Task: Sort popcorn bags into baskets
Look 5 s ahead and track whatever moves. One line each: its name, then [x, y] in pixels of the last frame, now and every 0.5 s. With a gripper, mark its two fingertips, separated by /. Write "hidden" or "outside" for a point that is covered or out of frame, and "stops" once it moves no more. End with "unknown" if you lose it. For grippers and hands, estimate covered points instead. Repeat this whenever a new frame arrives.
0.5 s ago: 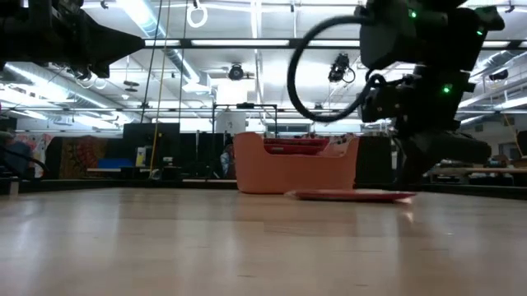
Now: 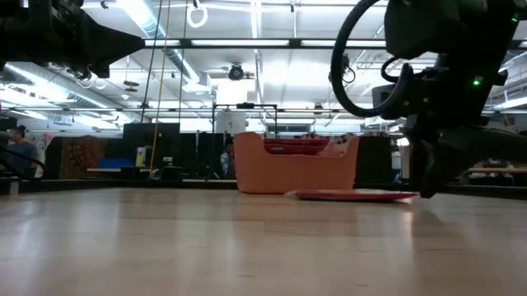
red popcorn bag: [352, 195] [352, 195] [353, 195] [352, 194] [343, 181] [329, 141] [316, 100] [298, 100] [289, 112] [294, 130] [296, 137]
robot's right gripper: [421, 200]/[412, 189] [407, 207]/[396, 185] [401, 203]/[393, 185] [393, 202]/[387, 191] [383, 174]/[382, 173] [358, 113]/[358, 113] [338, 70]/[338, 70] [314, 65]/[314, 65] [312, 102]/[312, 101] [325, 111]/[328, 108] [350, 110]/[353, 110]

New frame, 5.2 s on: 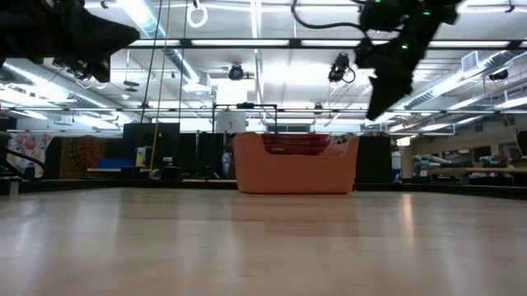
robot's right gripper: [365, 117]/[368, 118] [375, 105]/[377, 110] [382, 102]/[381, 108] stops

